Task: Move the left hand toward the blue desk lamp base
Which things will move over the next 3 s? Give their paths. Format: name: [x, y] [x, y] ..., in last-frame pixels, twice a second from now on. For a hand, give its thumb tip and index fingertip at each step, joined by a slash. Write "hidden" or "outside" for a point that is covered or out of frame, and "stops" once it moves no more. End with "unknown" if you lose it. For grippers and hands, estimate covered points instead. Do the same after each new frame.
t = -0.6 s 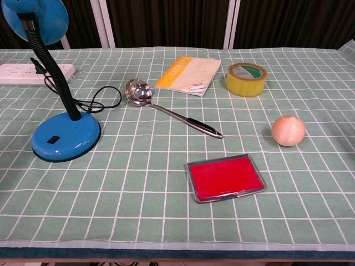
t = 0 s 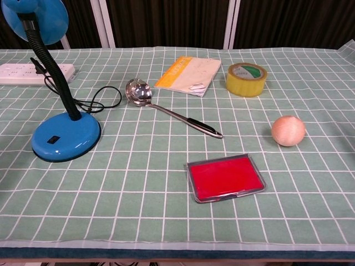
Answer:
left robot hand: outside outside outside [5, 148]/[38, 132] [16, 149]/[49, 135] [21, 151]/[53, 140] [20, 152]/[52, 143]

